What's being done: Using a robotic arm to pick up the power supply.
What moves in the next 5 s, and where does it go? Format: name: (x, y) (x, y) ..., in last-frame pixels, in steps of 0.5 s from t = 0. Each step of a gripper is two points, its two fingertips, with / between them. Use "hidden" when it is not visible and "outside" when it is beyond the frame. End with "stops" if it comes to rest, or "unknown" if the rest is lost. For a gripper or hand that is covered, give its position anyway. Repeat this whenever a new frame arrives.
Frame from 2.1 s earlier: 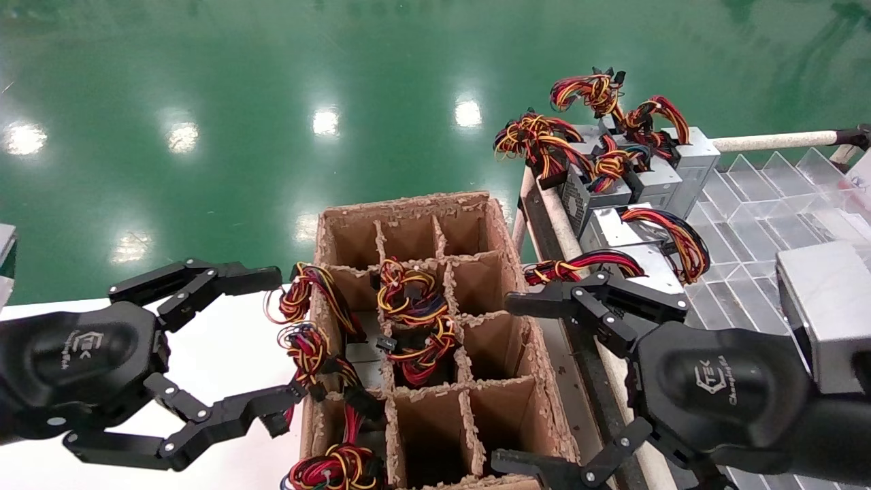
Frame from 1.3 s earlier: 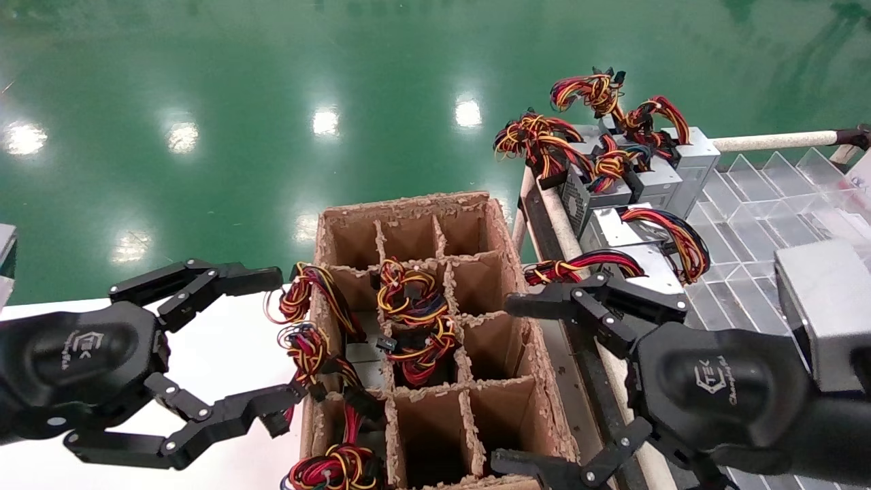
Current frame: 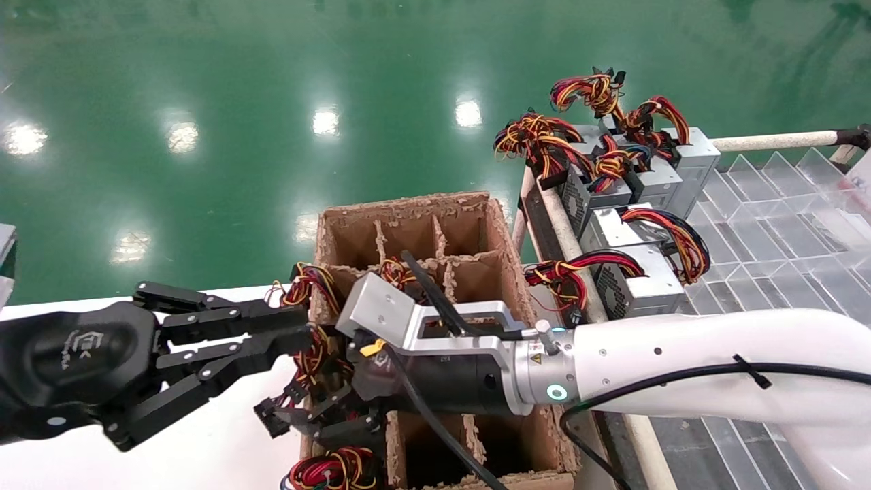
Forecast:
grey power supply with coloured cables: (340, 370) (339, 371) (337, 370) (348, 343) (382, 253) (454, 185) (582, 150) (710, 116) (770, 118) (728, 176) (729, 157)
right gripper: (313, 327)/(276, 411) (310, 337)/(281, 392) (309, 343)/(297, 368) (323, 297)/(314, 320) (371, 128)/(362, 150) (400, 27)/(391, 48) outside outside outside (781, 49)/(783, 64) (781, 29)/(781, 45)

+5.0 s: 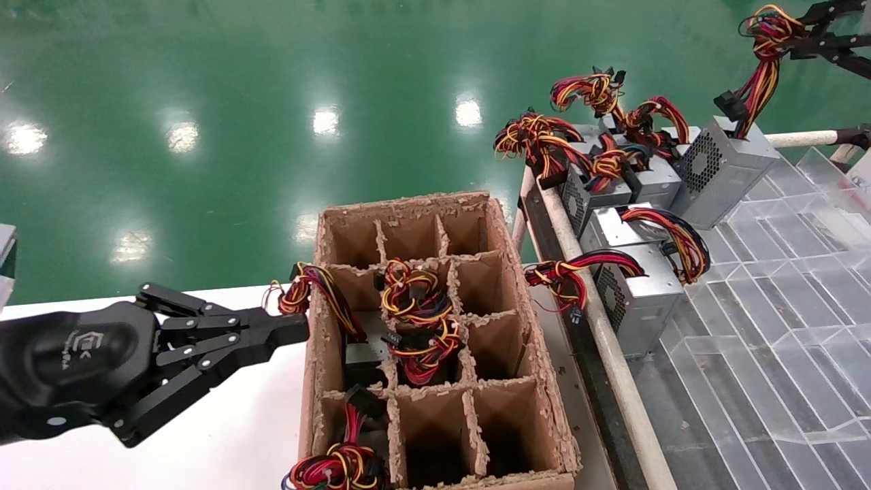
grey power supply with coloured cables: (729, 157) (730, 165) (731, 174) (732, 176) (723, 181) (708, 197) (704, 202) stops
left gripper: (308, 324)/(309, 332) (308, 324)/(309, 332) (308, 324)/(309, 332) (308, 324)/(309, 332) (308, 324)/(309, 332) (308, 324)/(309, 332) (308, 324)/(309, 332) (308, 324)/(309, 332) (308, 324)/(309, 332) (308, 321)/(309, 331) (306, 304)/(310, 350)
right gripper: (781, 29)/(781, 45) (779, 47)/(779, 63) (778, 66)/(778, 80) (780, 63)/(780, 75) (749, 70)/(749, 81) (721, 97)/(721, 108) (716, 88)/(718, 118) (721, 60)/(725, 131) (687, 52)/(682, 146) (634, 88)/(615, 181) (581, 148)/(555, 246)

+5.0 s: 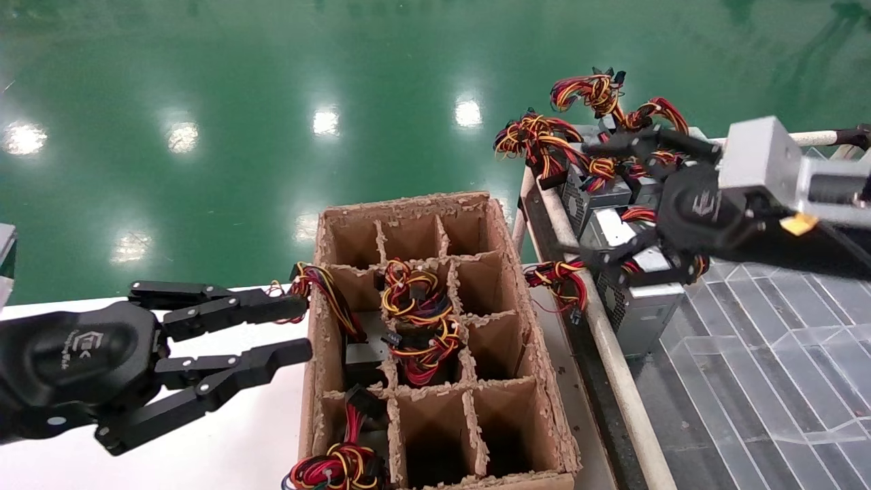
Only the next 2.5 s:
left gripper: (306, 304)/(310, 350) (292, 285)/(302, 378) (280, 277)/(292, 393) stops
right gripper: (581, 148)/(555, 246) (527, 247)/(510, 376) (497, 323)/(483, 486) (503, 309)/(489, 469) (506, 303)/(491, 462) (506, 302)/(491, 460)

